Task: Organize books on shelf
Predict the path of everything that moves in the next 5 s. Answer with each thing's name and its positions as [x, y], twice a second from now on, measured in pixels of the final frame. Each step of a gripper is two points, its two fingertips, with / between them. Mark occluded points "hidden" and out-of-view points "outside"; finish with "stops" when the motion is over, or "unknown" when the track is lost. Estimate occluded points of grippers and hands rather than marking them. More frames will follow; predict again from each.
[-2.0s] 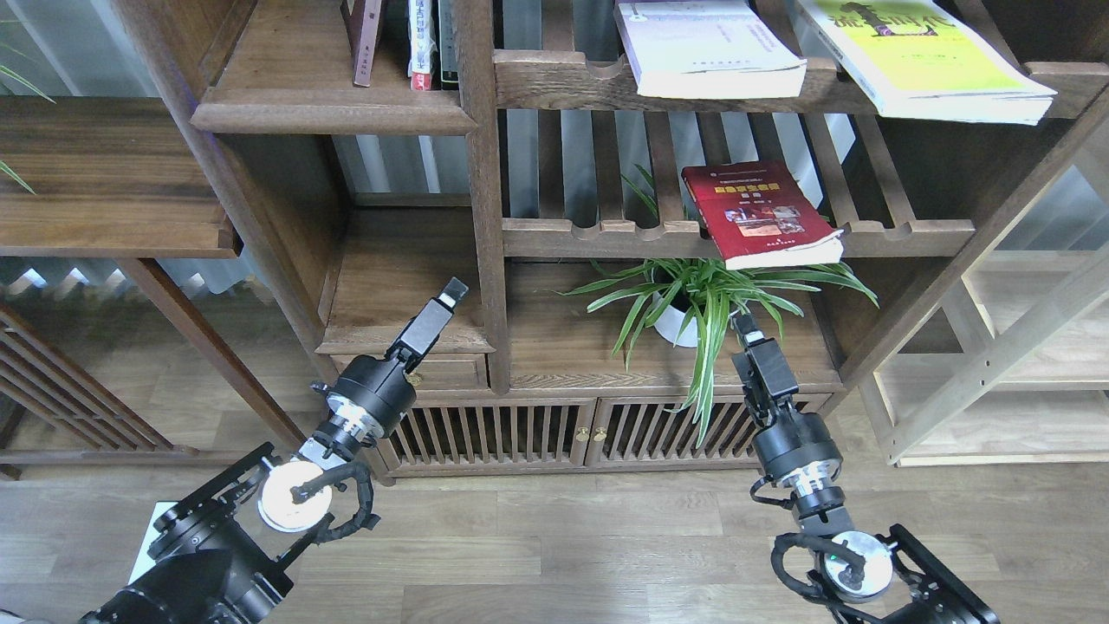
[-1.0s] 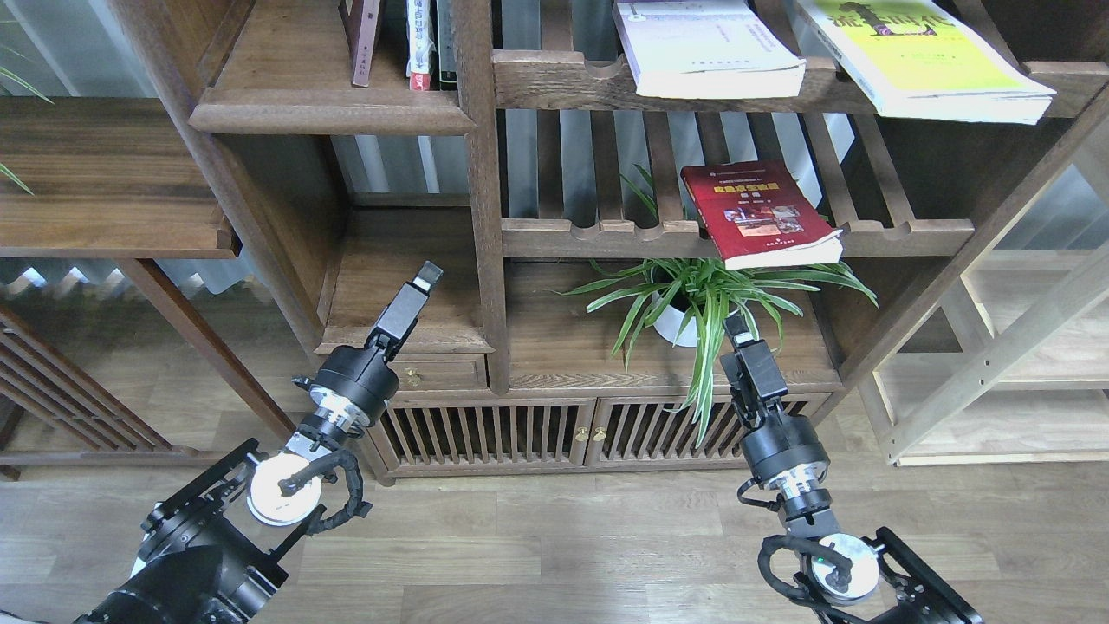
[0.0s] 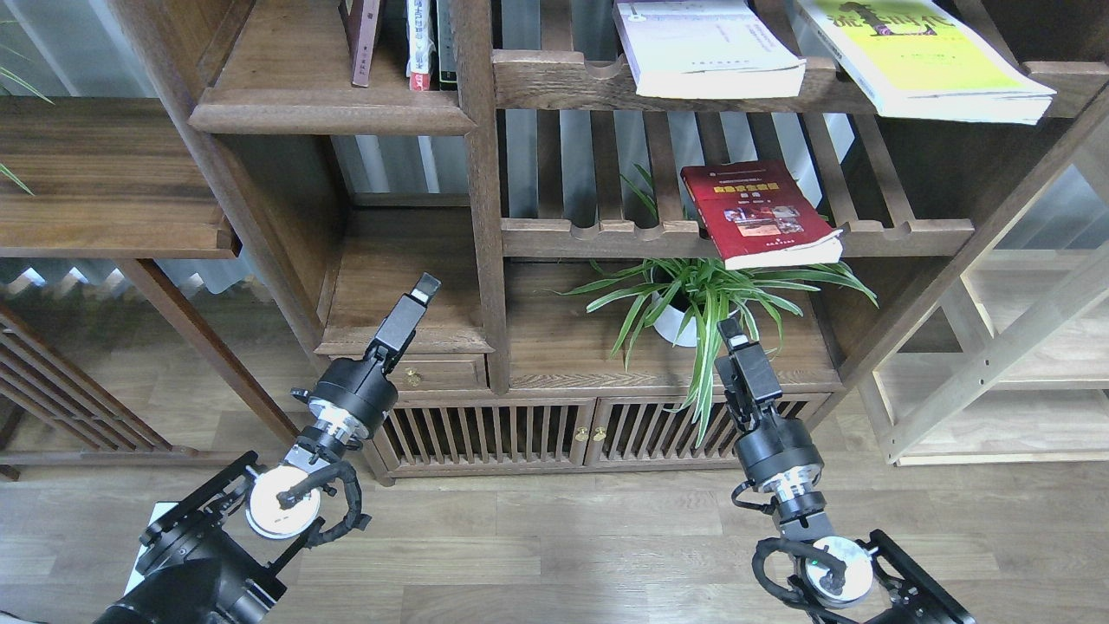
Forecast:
robot's left gripper: [402, 276]/[463, 319] [396, 288]/[458, 329] [396, 289]/[458, 331] [396, 300]/[458, 341] [395, 302]/[456, 343] [395, 304]/[457, 345] [394, 309]/[456, 350] [397, 309]/[459, 349] stops
robot's right gripper: [761, 331]/[691, 353] [756, 334]/[687, 357] [757, 333]/[687, 356] [771, 300]/[701, 322] [795, 271]/[726, 289] [803, 256]/[734, 272] [808, 247]/[739, 263] [803, 241]/[738, 258] [800, 242]/[739, 257] [792, 233]/[743, 245] [778, 240]/[764, 243]

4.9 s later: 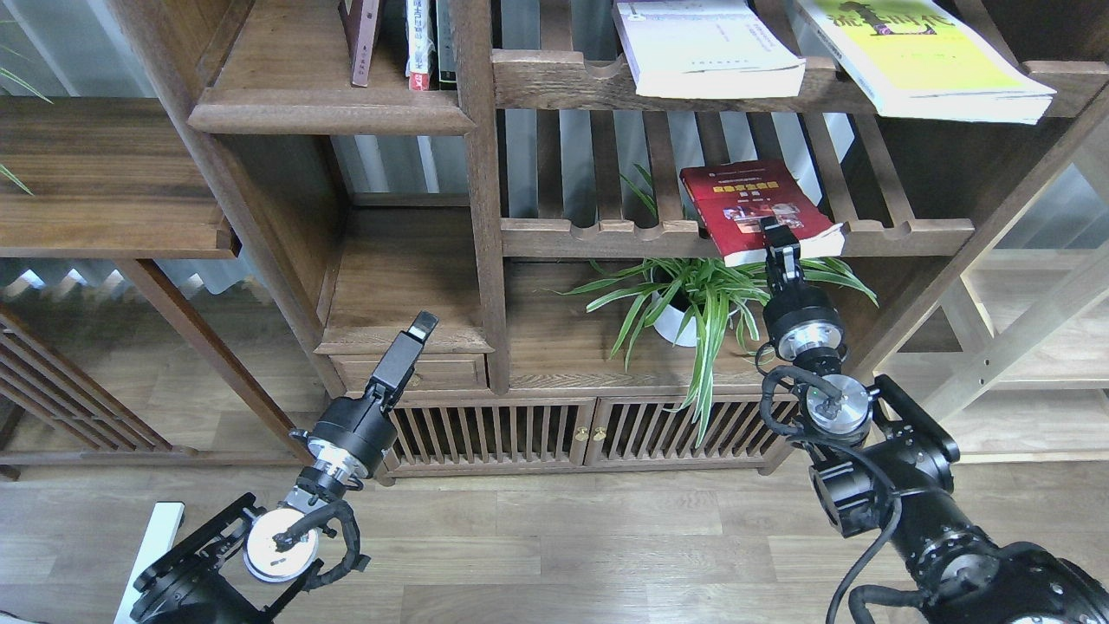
red book: [759, 211] [761, 210] [746, 218] [722, 254] [711, 355] [645, 404] [551, 439] [498, 465] [485, 467] [485, 372] [482, 357]
robot's left gripper: [400, 315]/[462, 356] [402, 319]/[464, 360] [401, 327]/[463, 368] [403, 336]/[464, 377] [431, 422]/[485, 470] [402, 471]/[455, 519] [405, 472]/[461, 518] [387, 494]/[443, 543] [377, 486]/[432, 534] [393, 393]/[448, 437] [406, 360]/[456, 405]
robot's right gripper: [779, 237]/[763, 241] [774, 249]/[771, 249] [762, 251]/[759, 252] [742, 313]/[738, 314] [734, 406]/[731, 407] [676, 444]/[673, 445] [586, 469]/[584, 471] [532, 491]/[530, 494] [527, 505]/[525, 507] [526, 397]/[524, 399] [522, 389]/[519, 391]

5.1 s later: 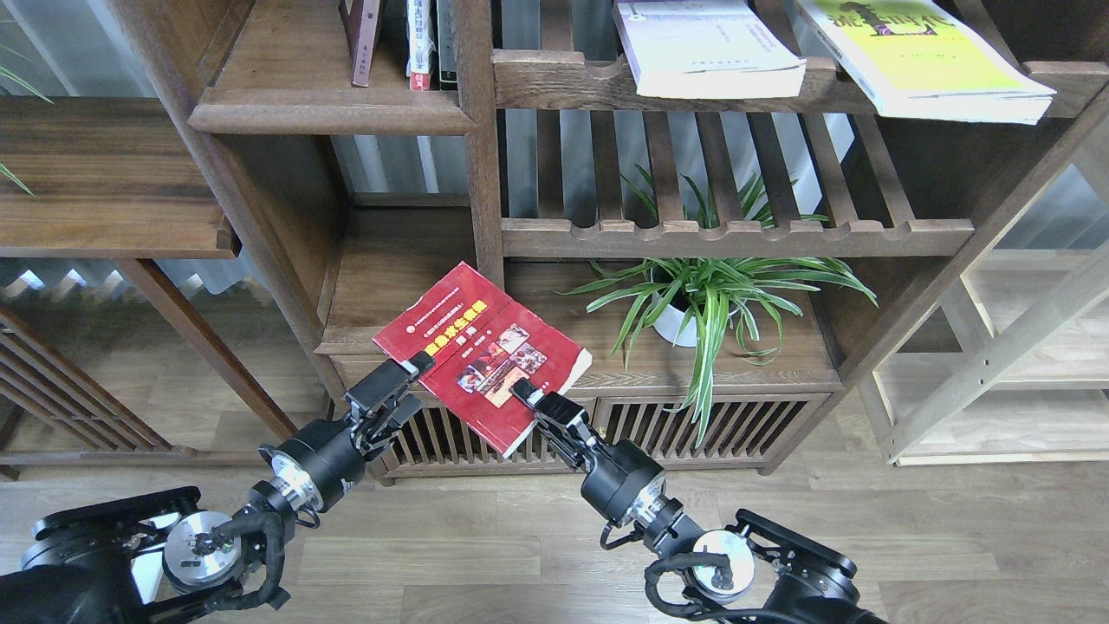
red book: [482, 357] [475, 362] [473, 374] [473, 378] [473, 378] [474, 381] [481, 390] [483, 400] [485, 400] [462, 408] [428, 413]
robot's left gripper: [409, 361]/[459, 407] [425, 371]/[468, 413] [438, 378]/[472, 410] [447, 385]/[472, 410] [454, 391]/[472, 408] [455, 393]/[470, 409] [469, 397]/[479, 407] [467, 405]/[474, 412] [468, 411]/[475, 417] [453, 418]/[459, 423] [415, 421]/[420, 426]
robot's right gripper: [521, 389]/[519, 391] [516, 393]/[513, 395] [515, 403]/[513, 405] [515, 409]/[512, 411] [515, 410]/[513, 412] [515, 414]/[513, 416] [525, 429]/[509, 446] [526, 438]/[510, 454] [529, 417]/[508, 438] [559, 386]/[507, 436] [608, 396]/[556, 440]

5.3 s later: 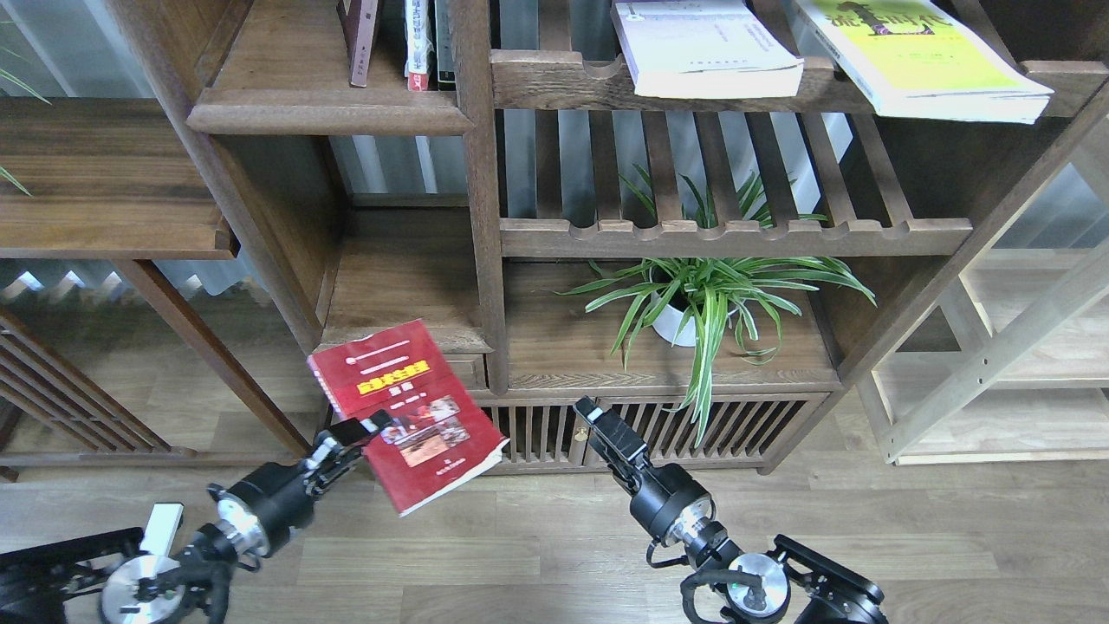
red book: [407, 416] [375, 389] [359, 347] [364, 359] [366, 367] [363, 375] [365, 391] [366, 396] [310, 351] [256, 278] [158, 176]
robot's left gripper: [388, 423]/[393, 427] [382, 427]/[384, 430] [347, 353]/[348, 354] [369, 378]/[371, 380] [364, 382]/[366, 383] [361, 391]/[362, 391] [373, 407]/[373, 407] [375, 424]/[375, 424] [309, 367]/[309, 367] [262, 302]/[262, 302] [142, 192]/[142, 192]

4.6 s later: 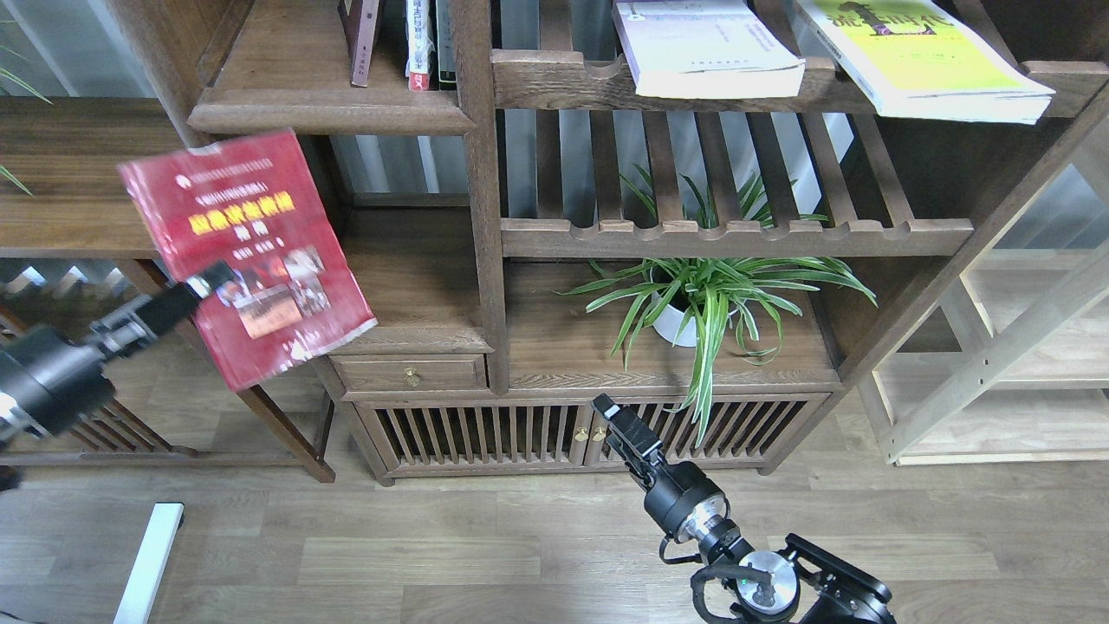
red book: [246, 257] [122, 142] [139, 84] [166, 45] [187, 53] [181, 30] [182, 14] [190, 4] [230, 0] [155, 4] [207, 12]
robot's left gripper: [231, 264]/[231, 264] [117, 173]/[117, 173] [114, 99]/[114, 99] [145, 47]/[145, 47] [178, 63]/[178, 63] [164, 14]/[164, 14] outside outside outside outside outside
robot's right gripper: [634, 400]/[583, 441] [634, 401]/[583, 442] [635, 401]/[583, 442] [637, 400]/[584, 440] [640, 418]/[587, 458] [641, 426]/[589, 467] [636, 429]/[584, 470] [633, 429]/[581, 471] [636, 439]/[584, 481] [634, 449]/[581, 490] [630, 461]/[578, 503]

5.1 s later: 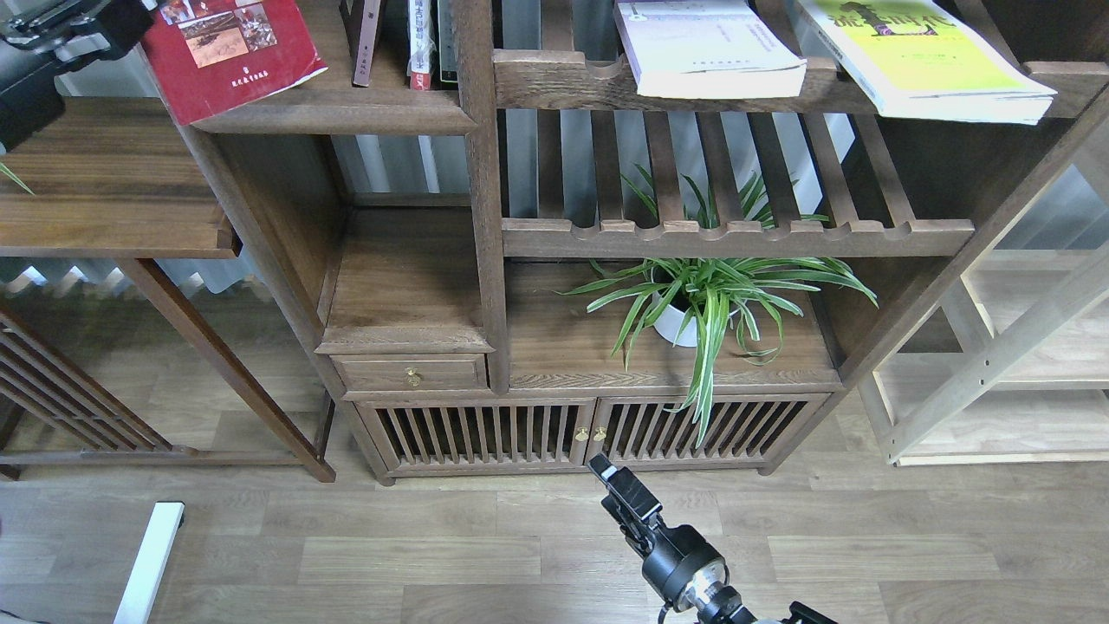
red book: [215, 14] [247, 8] [279, 0] [288, 0] [282, 1] [268, 8] [285, 17] [300, 18] [308, 20] stops
robot's right gripper: [630, 461]/[577, 503] [630, 459]/[577, 502] [633, 458]/[580, 501] [655, 477]/[602, 520] [676, 494]/[624, 537] [680, 503]/[628, 546] [684, 510]/[632, 553] stops

